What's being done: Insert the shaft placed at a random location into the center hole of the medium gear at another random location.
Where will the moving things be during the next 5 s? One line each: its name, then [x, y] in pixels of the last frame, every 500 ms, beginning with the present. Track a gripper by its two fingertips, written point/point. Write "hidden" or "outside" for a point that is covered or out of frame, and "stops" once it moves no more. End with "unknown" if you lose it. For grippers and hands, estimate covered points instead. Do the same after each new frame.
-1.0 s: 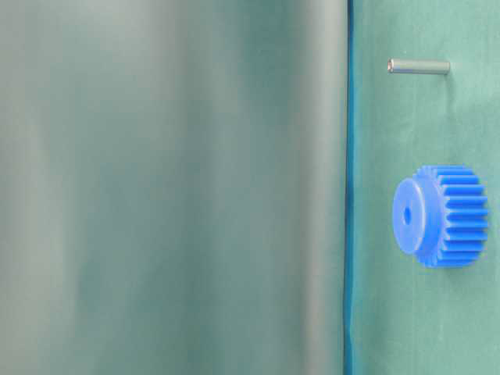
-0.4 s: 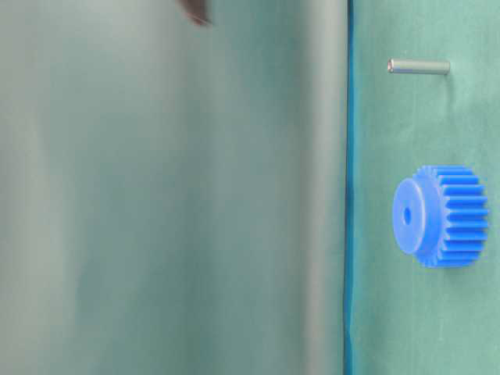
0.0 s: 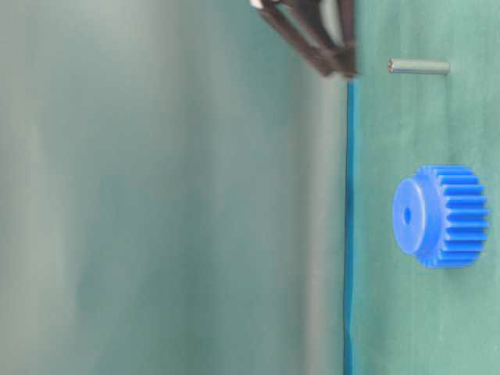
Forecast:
silver metal shaft: [419, 66] [419, 66] [396, 68] [366, 71] [355, 100] [362, 206] [365, 213] [380, 213] [379, 213] [343, 216] [375, 214]
black robot gripper: [351, 77]/[329, 74] [389, 82]/[376, 79] [374, 86]/[364, 83] [343, 90]/[337, 88] [332, 118]/[326, 116] [338, 229]/[332, 226] [340, 235]/[334, 232] [355, 235]/[350, 232] [355, 236]/[350, 233] [317, 237]/[312, 234] [350, 237]/[344, 234]

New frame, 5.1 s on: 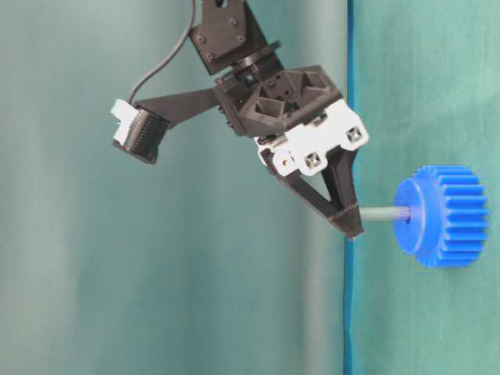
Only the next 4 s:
silver metal shaft: [380, 214] [397, 215] [427, 216] stops
black robot gripper: [355, 237]/[350, 234] [372, 236]/[367, 233] [400, 240]/[395, 237] [403, 241]/[394, 236] [392, 245]/[371, 230] [294, 230]/[281, 217] [271, 161]/[258, 153] [239, 41]/[229, 48] [240, 18]/[230, 32]

